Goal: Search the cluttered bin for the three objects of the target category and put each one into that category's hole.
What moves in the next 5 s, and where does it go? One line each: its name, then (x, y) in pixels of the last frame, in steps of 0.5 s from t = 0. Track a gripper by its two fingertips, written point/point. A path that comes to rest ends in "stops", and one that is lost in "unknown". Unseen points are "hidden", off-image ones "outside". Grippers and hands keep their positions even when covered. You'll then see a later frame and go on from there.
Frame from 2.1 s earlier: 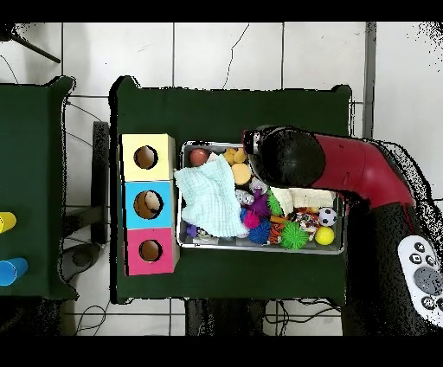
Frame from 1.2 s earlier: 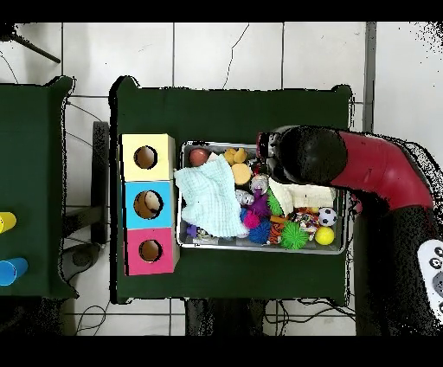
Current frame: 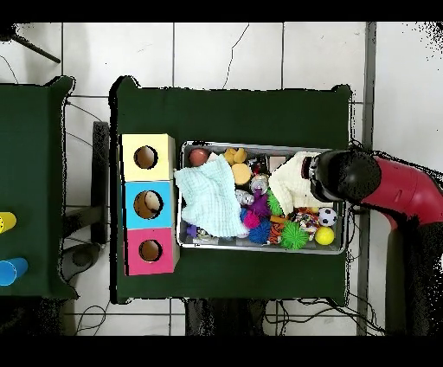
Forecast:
multicolored patterned toy animal: (307, 220) (307, 220) (307, 220) hidden hidden hidden hidden hidden hidden (310, 198) (295, 190)
green spiky ball: (294, 235) (294, 235) (294, 235) (294, 235) (294, 235) (294, 235) (294, 235) (296, 231) (300, 212) (300, 200) (283, 188)
gripper: (314, 166)/(329, 167) (316, 176)/(331, 178) (309, 187)/(323, 189) (298, 200)/(312, 202) (297, 213)/(311, 215) (298, 221)/(311, 224) (311, 232)/(311, 232) (313, 228)/(313, 228) (321, 213)/(321, 213) (320, 192)/(320, 192) (296, 186)/(296, 186)

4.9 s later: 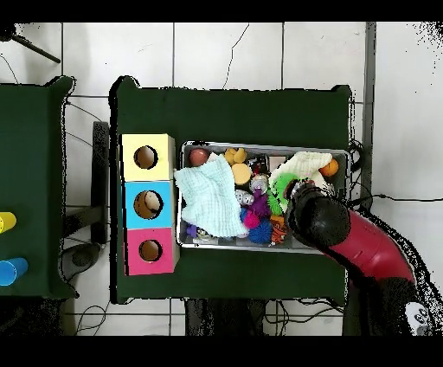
multicolored patterned toy animal: (300, 190) (276, 190) (269, 195) (269, 195) (277, 193) (289, 190) (291, 189) (284, 191) (278, 194) (279, 196) (273, 196)
green spiky ball: (287, 188) (266, 186) (260, 189) (259, 189) (262, 187) stops
gripper: (304, 186)/(304, 186) (279, 187)/(279, 187) (268, 191)/(274, 192) (262, 192)/(275, 196) (274, 188)/(287, 193) (292, 181)/(305, 187) (293, 179)/(305, 185) (277, 184)/(289, 189) (281, 189)/(285, 190) (290, 193)/(290, 193) (283, 194)/(283, 194)

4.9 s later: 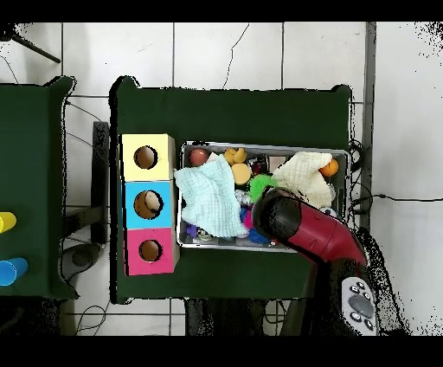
multicolored patterned toy animal: (273, 197) (269, 192) (258, 186) (248, 182) (255, 181) (264, 185) (265, 184) (264, 183) (265, 180) (272, 177) (280, 177)
green spiky ball: (263, 189) (261, 189) (245, 183) (232, 180) (242, 177) (249, 177) (249, 177) (247, 178) stops
gripper: (287, 193)/(287, 193) (279, 190)/(279, 190) (265, 183)/(265, 183) (250, 182)/(250, 182) (263, 176)/(263, 176) (277, 180)/(277, 180) (270, 178)/(280, 184) (266, 178)/(277, 185) (265, 175)/(277, 181) (277, 176)/(277, 176) (292, 181)/(292, 181)

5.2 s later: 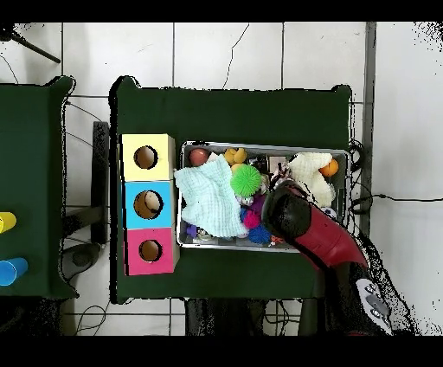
multicolored patterned toy animal: (282, 177) (256, 175) (232, 174) (230, 155) (220, 135) (205, 117) (184, 107) (166, 112) (159, 117) (154, 118) (149, 122)
gripper: (292, 182)/(292, 182) (258, 184)/(258, 184) (238, 187)/(238, 187) (236, 164)/(236, 164) (228, 141)/(228, 141) (207, 126)/(207, 126) (186, 119)/(186, 119) (171, 126)/(171, 126) (163, 130)/(163, 130) (157, 129)/(157, 129) (152, 136)/(152, 136)

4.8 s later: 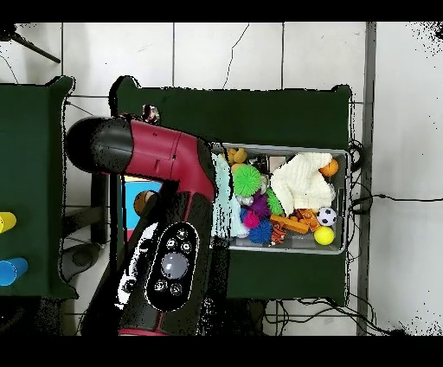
multicolored patterned toy animal: (150, 119) (149, 124) (150, 129) hidden hidden hidden hidden hidden hidden (142, 154) (142, 154)
gripper: (153, 133)/(153, 133) (151, 137)/(151, 137) (152, 144)/(152, 144) (148, 153)/(148, 153) (145, 159)/(145, 159) (143, 157)/(148, 162) (140, 158)/(151, 168) (143, 165)/(154, 175) (163, 152)/(174, 163) (192, 140)/(202, 152) (211, 139)/(222, 150)

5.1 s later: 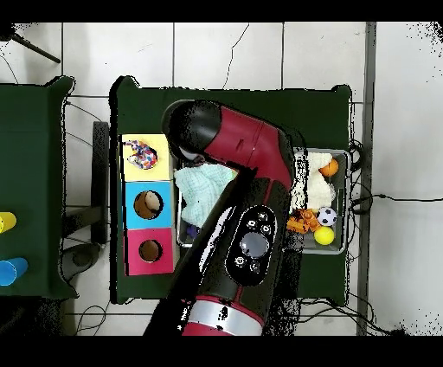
gripper: (211, 139)/(222, 150) (218, 135)/(229, 146) (201, 132)/(212, 143) (181, 132)/(193, 143) (159, 126)/(171, 138) (147, 127)/(158, 139) (158, 150)/(159, 153) (165, 162)/(165, 162) (159, 161)/(159, 161) (152, 161)/(152, 161) (141, 163)/(141, 163)

